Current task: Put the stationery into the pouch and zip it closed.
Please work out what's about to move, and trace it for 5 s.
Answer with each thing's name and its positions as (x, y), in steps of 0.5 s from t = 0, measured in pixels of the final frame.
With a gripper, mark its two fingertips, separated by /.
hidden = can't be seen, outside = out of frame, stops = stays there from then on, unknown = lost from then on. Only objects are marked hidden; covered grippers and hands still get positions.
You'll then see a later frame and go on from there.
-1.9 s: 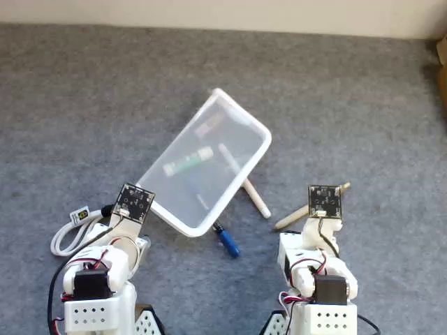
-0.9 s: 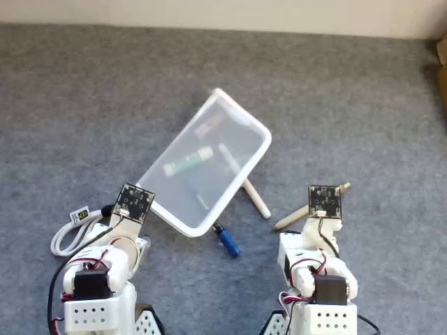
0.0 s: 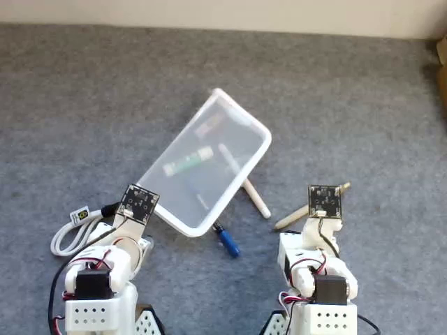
translucent zipper pouch: (202, 163) (202, 163) (202, 163) (202, 163) (202, 163) (205, 163) (214, 163) (221, 158) (225, 153) (233, 148) (244, 144)
left gripper: (128, 239)/(137, 242) (116, 225)/(126, 227) (99, 214)/(117, 218) (82, 206)/(113, 220) (94, 198)/(124, 212) (112, 195)/(135, 206) (138, 198)/(146, 203) (155, 196)/(162, 198) (164, 192)/(171, 191) (176, 184)/(183, 181) (175, 185)/(193, 175)

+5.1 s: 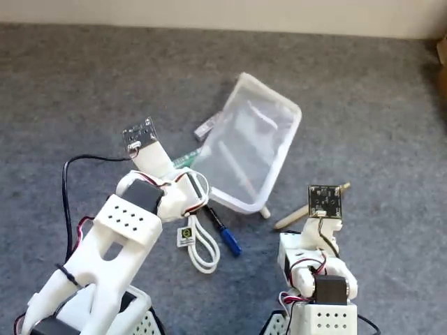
translucent zipper pouch: (246, 144) (245, 147) (245, 147) (245, 147) (245, 147) (245, 147) (245, 147) (245, 147) (250, 150) (252, 152) (254, 154)
left gripper: (172, 187)/(195, 174) (155, 172)/(189, 158) (115, 170)/(135, 156) (108, 170)/(128, 156) (106, 170)/(126, 156) (100, 170)/(119, 156) (96, 170)/(114, 156) stops
right gripper: (298, 237)/(306, 237) (298, 237)/(306, 237) (288, 228)/(305, 228) (242, 222)/(271, 216) (208, 212)/(240, 204) (191, 218)/(221, 208) (189, 230)/(215, 219) (188, 222)/(207, 214) (205, 223)/(215, 218) (215, 227)/(223, 222) (220, 230)/(228, 225)

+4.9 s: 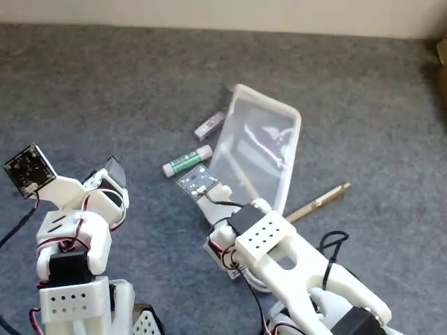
translucent zipper pouch: (254, 154) (254, 154) (254, 154) (254, 154) (254, 155) (254, 155) (258, 162) (260, 166) (256, 167) stops
left gripper: (96, 170)/(114, 156) (96, 170)/(114, 156) (96, 170)/(114, 156) (99, 169)/(118, 156) (107, 165)/(128, 156) (115, 162)/(138, 155) (132, 159)/(172, 157) (153, 163)/(199, 167) (159, 162)/(204, 167) (154, 159)/(199, 161) (158, 160)/(202, 163)
right gripper: (220, 230)/(228, 225) (218, 230)/(227, 225) (219, 232)/(228, 226) (222, 231)/(230, 225) (220, 223)/(228, 218) (219, 216)/(227, 210) (230, 203)/(238, 197) (236, 200)/(245, 194) (231, 204)/(240, 197) (226, 206)/(234, 199) (225, 206)/(233, 200)

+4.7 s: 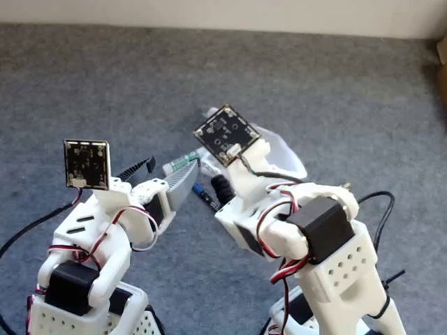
translucent zipper pouch: (254, 168) (255, 170) (256, 171) (256, 172) (247, 161) (233, 156) (233, 155) (234, 155) (230, 155) (230, 155) (235, 156)
left gripper: (153, 158)/(198, 160) (161, 161)/(204, 166) (169, 165)/(211, 172) (175, 172)/(214, 181) (171, 170)/(207, 173) (175, 172)/(182, 173) (176, 172)/(184, 173) (177, 172)/(185, 174) (172, 171)/(180, 172) (172, 171)/(180, 172) (174, 175)/(190, 177)
right gripper: (225, 206)/(233, 200) (225, 206)/(234, 200) (225, 206)/(234, 200) (226, 207)/(234, 200) (225, 207)/(233, 200) (225, 207)/(233, 201) (245, 215)/(253, 209) (265, 222)/(272, 216) (286, 225)/(293, 220) (312, 223)/(318, 217) (315, 219)/(322, 214)

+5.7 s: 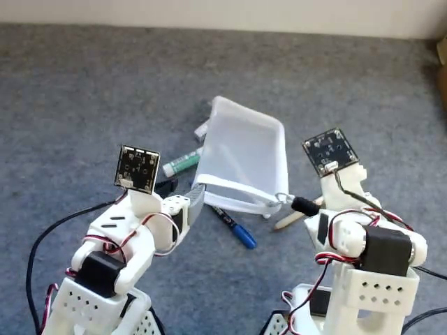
translucent zipper pouch: (242, 157) (238, 154) (236, 152) (237, 158) (236, 168) (226, 170) (210, 170) (181, 159) (152, 169) (125, 171) (105, 170)
pastel blue and pink pen: (244, 181) (244, 181) (244, 181) (244, 181) (244, 181) (242, 183) (236, 187) stops
green and white glue stick: (188, 161) (188, 161) (188, 161) (188, 161) (188, 161) (188, 161) hidden (175, 161) hidden hidden (170, 156)
left gripper: (177, 180)/(205, 184) (183, 174)/(197, 177) (182, 169)/(192, 171) (180, 166)/(189, 169) (178, 168)/(186, 172) (170, 169)/(178, 173) (155, 168)/(164, 172) (119, 162)/(129, 168) (89, 168)/(100, 173) (72, 175)/(82, 177) (61, 180)/(68, 179)
right gripper: (319, 214)/(326, 209) (293, 218)/(300, 211) (284, 217)/(291, 211) (274, 225)/(284, 218) (263, 240)/(273, 233) (266, 242)/(283, 235) (283, 231)/(318, 222) (296, 228)/(330, 222) (306, 224)/(333, 223) (307, 219)/(332, 219) (306, 213)/(333, 214)

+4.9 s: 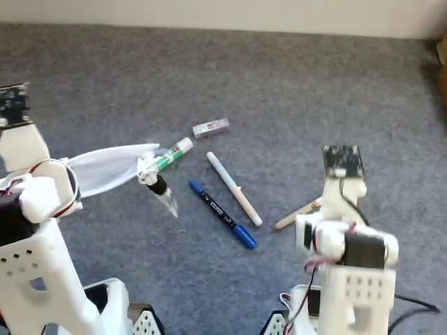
tan wooden pen: (312, 206) (312, 206) (312, 206) (312, 206) (312, 206) (319, 209) (325, 209) (327, 206) (319, 204) (299, 198) (287, 189)
right gripper: (305, 216)/(331, 216) (313, 200)/(342, 204) (322, 183)/(353, 192) (320, 186)/(350, 197) (323, 190)/(345, 200) (330, 192)/(343, 199) (336, 188)/(344, 193) (338, 179)/(346, 184) (329, 171)/(338, 175) (304, 166)/(313, 168) (288, 162)/(298, 163)

